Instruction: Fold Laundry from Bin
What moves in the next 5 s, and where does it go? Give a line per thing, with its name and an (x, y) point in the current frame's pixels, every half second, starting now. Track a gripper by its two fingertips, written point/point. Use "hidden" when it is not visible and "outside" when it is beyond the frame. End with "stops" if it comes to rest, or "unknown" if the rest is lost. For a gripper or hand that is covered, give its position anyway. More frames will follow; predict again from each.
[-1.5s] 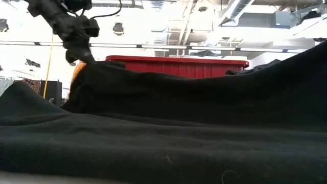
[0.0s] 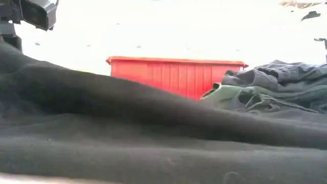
black garment: (163, 130) (165, 132) (166, 134) (166, 135) (166, 134) (167, 134) (168, 133) (170, 132) (173, 131) (177, 129) (178, 128)
left gripper: (19, 60)/(16, 61) (22, 62)/(18, 63) (24, 65)/(21, 65) (52, 85)/(45, 86) (64, 103)/(56, 104) (56, 105)/(50, 105) (50, 101)/(44, 102) (49, 97)/(45, 98) (58, 92)/(53, 94) (65, 90)/(59, 93) (62, 102)/(57, 103)
right gripper: outside outside outside outside outside outside outside (267, 118)/(280, 121) (270, 114)/(285, 116) (263, 111)/(279, 113) (215, 113)/(231, 115)

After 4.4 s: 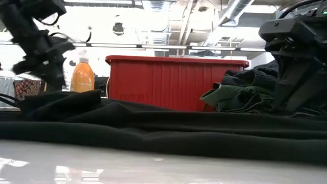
black garment: (176, 130) (178, 128) (179, 127) (179, 127) (182, 127) (183, 128) (173, 130) (166, 131) (169, 131) (177, 129) (184, 128)
left gripper: (65, 87)/(59, 90) (63, 100)/(58, 101) (71, 100)/(67, 100) (97, 86)/(93, 85) (86, 110)/(81, 109) (77, 112)/(73, 112) (60, 112)/(56, 112) (48, 112)/(43, 112) (54, 112)/(49, 111) (66, 107)/(54, 105) (78, 103)/(59, 100)
right gripper: (272, 110)/(288, 112) (225, 112)/(241, 115) (211, 111)/(226, 113) (291, 108)/(303, 110) (301, 118)/(313, 119) outside outside outside outside outside (312, 62)/(318, 64)

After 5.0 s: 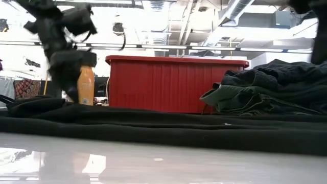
black garment: (184, 128) (186, 129) (187, 131) (185, 131) (185, 131) (185, 129) (185, 128) (189, 124) (193, 120) (199, 116) (212, 117)
left gripper: (78, 103)/(59, 100) (64, 110)/(56, 109) (70, 109)/(64, 108) (81, 108)/(77, 107) (84, 100)/(81, 101) (94, 76)/(92, 81) (104, 52)/(103, 60) (164, 51)/(161, 64) (237, 56)/(231, 75) (295, 49)/(288, 72) (166, 37)/(163, 42)
right gripper: (312, 62)/(318, 64) (250, 112)/(258, 114) (276, 129)/(286, 130) outside outside outside outside outside outside outside outside

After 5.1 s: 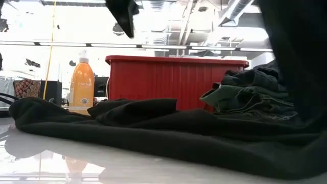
black garment: (215, 118) (192, 113) (179, 122) (181, 128) (181, 128) (181, 128) (181, 127) (181, 127) (181, 128) (181, 129) (176, 130)
left gripper: (133, 37)/(131, 37) outside outside outside outside (117, 83)/(119, 82) (113, 78)/(115, 77) (107, 74)/(110, 73) (109, 80)/(111, 78) (122, 84)/(124, 82) (125, 86)/(127, 84)
right gripper: outside (120, 4)/(125, 9) (102, 36)/(107, 43) (159, 24)/(163, 26) (188, 51)/(193, 52) (216, 78)/(222, 79) (224, 96)/(229, 97) (226, 104)/(232, 105) (238, 106)/(244, 107) (236, 107)/(243, 108) (229, 109)/(237, 110)

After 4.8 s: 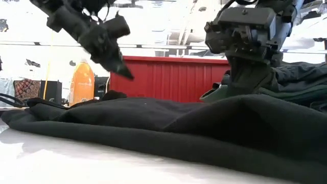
black garment: (181, 129) (169, 130) (156, 130) (156, 130) (154, 130) (148, 130) (148, 130) (151, 130) (158, 130) (165, 130) (166, 130)
left gripper: (132, 80)/(134, 78) (114, 94)/(116, 93) (96, 109)/(99, 108) (113, 104)/(116, 102) (122, 102)/(125, 101) (113, 95)/(115, 93) (95, 83)/(97, 82) (64, 95)/(67, 93) (74, 86)/(77, 84) (84, 77)/(87, 75) (89, 78)/(92, 76)
right gripper: (230, 107)/(237, 108) (229, 111)/(237, 112) (227, 114)/(238, 117) (228, 114)/(238, 117) (227, 114)/(237, 117) (224, 114)/(234, 117) (224, 114)/(234, 117) (222, 105)/(231, 107) (216, 81)/(224, 84) (211, 58)/(216, 60) (236, 74)/(242, 77)

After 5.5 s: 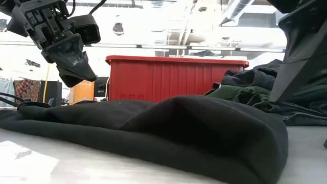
black garment: (166, 130) (156, 120) (146, 110) (164, 86) (178, 88) (181, 87) (181, 87) (220, 100) (220, 105) (215, 108) (212, 110)
left gripper: (93, 81)/(97, 79) (109, 76)/(111, 73) (124, 70)/(126, 67) (163, 91)/(166, 89) (186, 87)/(188, 84) (149, 83)/(152, 81) (92, 114)/(96, 112) (133, 116)/(137, 113) (143, 114)/(147, 112) stops
right gripper: (269, 101)/(277, 103) (248, 87)/(256, 91) (227, 74)/(236, 80) (225, 11)/(233, 16) outside outside outside outside (197, 28)/(203, 32) (178, 54)/(185, 59) (166, 69)/(174, 76)

